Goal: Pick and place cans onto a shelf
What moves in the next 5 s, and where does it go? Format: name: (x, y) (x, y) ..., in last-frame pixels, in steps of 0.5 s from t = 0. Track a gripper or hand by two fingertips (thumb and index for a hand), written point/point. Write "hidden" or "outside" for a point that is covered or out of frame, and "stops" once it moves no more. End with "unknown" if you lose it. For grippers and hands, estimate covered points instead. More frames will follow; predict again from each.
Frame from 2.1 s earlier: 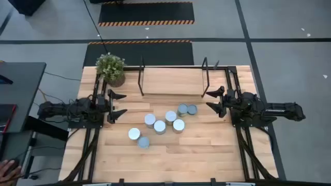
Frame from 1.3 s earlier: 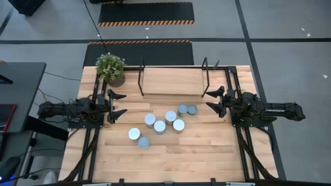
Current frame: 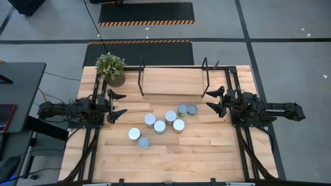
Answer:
robot's left gripper: (126, 96)/(127, 109) (125, 95)/(124, 107) (124, 93)/(124, 104) (123, 89)/(125, 100) (125, 93)/(126, 105) (123, 90)/(126, 101) (123, 89)/(126, 100) (121, 87)/(125, 99) stops
robot's right gripper: (205, 103)/(205, 93) (208, 99)/(208, 88) (211, 94)/(211, 84) (199, 100)/(200, 90) (186, 102)/(188, 91) (177, 118)/(177, 106) (175, 130)/(176, 117) (176, 130)/(179, 118) (177, 131)/(179, 118) (176, 131)/(178, 119) (180, 130)/(181, 117)

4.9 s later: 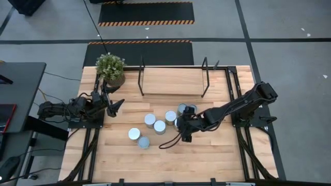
orange-labeled can: (180, 125) (180, 124) (180, 124) (180, 123) (183, 109) (181, 85) (170, 77) (157, 75) (151, 72) stops
hand on the right: outside outside outside outside outside outside outside (161, 176)/(165, 164) (160, 172)/(164, 160) (161, 171)/(166, 157) (160, 171)/(169, 156)
robot's right gripper: (178, 131)/(180, 118) (190, 129)/(193, 117) (181, 131)/(183, 119) (178, 130)/(179, 120) (182, 114)/(182, 101) (180, 87)/(181, 77) (166, 81)/(166, 71) (155, 77)/(154, 68) (150, 75)/(150, 66) (151, 75)/(151, 64) (154, 74)/(154, 63)

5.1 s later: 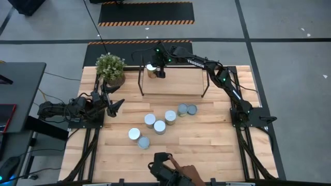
blue-labeled can: (160, 128) (160, 128) (160, 128) (160, 128) (160, 128) hidden hidden (160, 128) (160, 128) (159, 126) (155, 123)
hand on the right: (159, 171)/(169, 156) (156, 176)/(173, 165) (152, 181)/(177, 174) outside outside outside outside outside outside outside outside
robot's right gripper: (153, 73)/(154, 62) (155, 73)/(156, 61) (160, 84)/(162, 73) (149, 112)/(146, 100) (144, 130)/(140, 117) (153, 130)/(149, 116) (160, 132)/(157, 118) (164, 133)/(162, 120) (163, 133)/(161, 120) (161, 133)/(159, 122) (159, 130)/(156, 118)

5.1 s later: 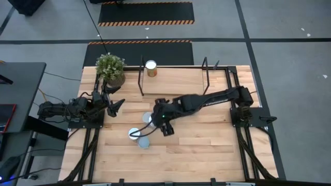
blue-labeled can: (155, 122) (152, 89) (153, 81) stops
robot's right gripper: (156, 126)/(154, 113) (153, 95)/(152, 83) (153, 85)/(154, 74) (151, 88)/(151, 78) (150, 86)/(151, 75) (152, 85)/(153, 72) (163, 92)/(164, 80) (160, 118)/(159, 104) (176, 120)/(174, 107) (176, 122)/(174, 109) (172, 123)/(169, 111)

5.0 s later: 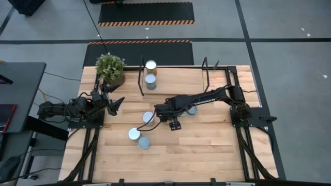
yellow-labeled can: (170, 117) hidden hidden hidden hidden (169, 80) (170, 80) (171, 79) (169, 77) (165, 75) (161, 73)
hand on the right: outside outside outside outside outside (181, 185)/(186, 180) outside outside outside outside (174, 177)/(193, 165)
robot's right gripper: (172, 123)/(169, 111) (168, 124)/(166, 113) (167, 117)/(165, 106) (167, 101)/(166, 90) (168, 87)/(168, 77) (169, 84)/(169, 74) (168, 82)/(168, 71) (174, 81)/(175, 69) (176, 81)/(179, 69) (174, 75)/(177, 63) (168, 70)/(172, 58)

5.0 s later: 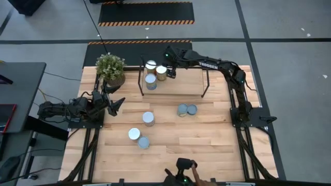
robot's right gripper: (168, 70)/(172, 58) (170, 89)/(173, 78) (178, 104)/(178, 91) (179, 106)/(179, 93) (177, 114)/(176, 100) (164, 119)/(162, 106) (154, 126)/(150, 113) (151, 126)/(146, 112) (156, 120)/(153, 108) (149, 125)/(144, 114) (149, 122)/(145, 113)

